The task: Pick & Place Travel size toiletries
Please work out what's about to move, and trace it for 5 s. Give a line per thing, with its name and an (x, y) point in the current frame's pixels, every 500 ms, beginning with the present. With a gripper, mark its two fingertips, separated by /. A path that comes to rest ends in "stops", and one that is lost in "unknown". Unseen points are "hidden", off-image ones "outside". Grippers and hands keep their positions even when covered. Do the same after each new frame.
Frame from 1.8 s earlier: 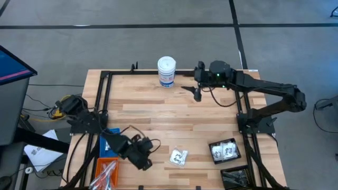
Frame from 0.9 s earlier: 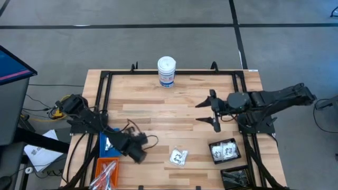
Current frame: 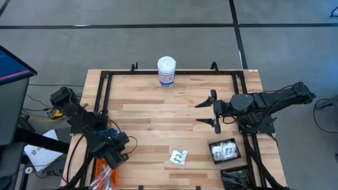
robot's left gripper: (123, 144)/(123, 144) (143, 155)/(143, 155) (155, 156)/(155, 156) (169, 151)/(169, 151) (174, 155)/(174, 155) (175, 156)/(174, 156) (166, 165)/(166, 165) (165, 168)/(165, 168) (167, 166)/(167, 166) (167, 164)/(167, 164) (167, 159)/(167, 159)
robot's right gripper: (196, 120)/(195, 108) (196, 120)/(195, 108) (196, 120)/(196, 108) (199, 128)/(198, 115) (193, 143)/(192, 132) (186, 146)/(186, 136) (189, 152)/(188, 142) (186, 151)/(185, 145) (187, 147)/(187, 146) (186, 143)/(186, 143) (192, 154)/(192, 154)

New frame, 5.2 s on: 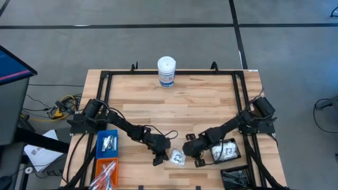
clear toiletry bag: (178, 157) (177, 155) (179, 153) (180, 153) (180, 153) (182, 152) (183, 151) (185, 151) (185, 150) (183, 147) (179, 144)
robot's left gripper: (167, 159)/(167, 159) (167, 160)/(167, 160) (169, 158)/(169, 158) (174, 145)/(174, 145) (173, 150)/(173, 150) (172, 151)/(172, 151) (179, 148)/(179, 148) (182, 141)/(182, 141) (180, 147)/(180, 147) (175, 142)/(175, 142) (170, 138)/(170, 138)
robot's right gripper: (189, 156)/(189, 156) (181, 149)/(181, 149) (179, 144)/(179, 144) (183, 144)/(183, 144) (184, 142)/(184, 142) (187, 144)/(187, 144) (189, 138)/(189, 138) (189, 138)/(189, 138) (188, 138)/(188, 138) (189, 136)/(189, 136) (193, 131)/(193, 131)

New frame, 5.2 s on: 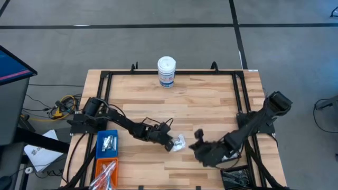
clear toiletry bag: (178, 143) (178, 144) (178, 144) (179, 144) (179, 143) (176, 137) (171, 128) (169, 125) (167, 123) stops
robot's left gripper: (171, 138)/(171, 138) (171, 140)/(171, 140) (171, 140)/(171, 140) (171, 140)/(171, 140) (172, 140)/(172, 140) (173, 140)/(173, 140) (161, 126)/(161, 126) (160, 130)/(161, 133) (167, 126)/(168, 129) (166, 123)/(169, 128) (167, 123)/(169, 129)
robot's right gripper: (189, 145)/(189, 145) (180, 146)/(180, 146) (180, 148)/(180, 148) (186, 151)/(184, 144) (186, 148)/(185, 144) (186, 145)/(186, 145) (179, 132)/(179, 132) (174, 121)/(174, 121) stops

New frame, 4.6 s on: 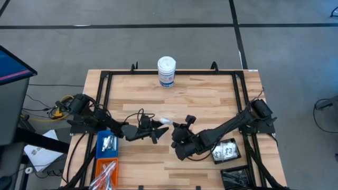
clear toiletry bag: (167, 121) (167, 120) (167, 119) (168, 119) (169, 119) (167, 120) (163, 120) (162, 118) (160, 115) stops
robot's left gripper: (166, 123)/(169, 128) (167, 124)/(169, 130) (167, 123)/(169, 128) (168, 120)/(170, 124) (168, 122)/(170, 125) (169, 124)/(169, 124) (157, 120)/(157, 120) (153, 117)/(153, 117) (155, 116)/(155, 116) stops
robot's right gripper: (173, 122)/(173, 122) (175, 120)/(175, 120) (174, 120)/(174, 120) (169, 126)/(169, 126) (168, 126)/(168, 126) (169, 128)/(169, 128) (167, 132)/(169, 127) (164, 133)/(167, 128) (161, 130)/(165, 125) (157, 123)/(160, 118) (156, 122)/(158, 118)

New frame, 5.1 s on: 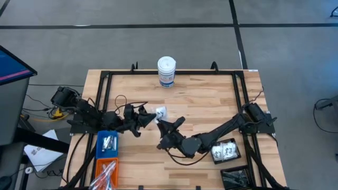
clear toiletry bag: (160, 115) (170, 119) (193, 133) (215, 144) (221, 147) (226, 150) stops
robot's left gripper: (156, 115)/(156, 115) (149, 113)/(148, 115) (144, 113)/(143, 115) (144, 109)/(144, 112) stops
robot's right gripper: (156, 121)/(158, 119) (164, 125)/(164, 124) (187, 142)/(187, 142) (215, 151)/(215, 151) (221, 155)/(221, 154) (223, 157)/(224, 155) (221, 159)/(223, 154) (219, 157)/(222, 151) (226, 153)/(227, 153) (230, 160)/(230, 160) (226, 157)/(226, 157)

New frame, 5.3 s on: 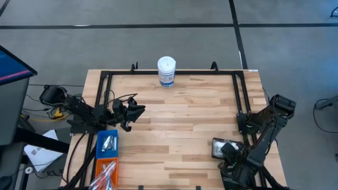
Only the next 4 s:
clear toiletry bag: (226, 149) (226, 149) (226, 150) (226, 150) hidden hidden hidden hidden (233, 151)
black mesh basket with packets: (227, 150) (227, 150) (227, 150) (227, 150) (227, 150) (228, 150) (231, 151) (234, 152) (234, 153)
robot's right gripper: (223, 156)/(223, 156) (224, 145)/(224, 145) (222, 145)/(222, 145) (220, 145)/(220, 145) (209, 142)/(209, 142) (210, 147)/(210, 147) (216, 151)/(216, 151) (216, 157)/(216, 157) (218, 176)/(218, 176)

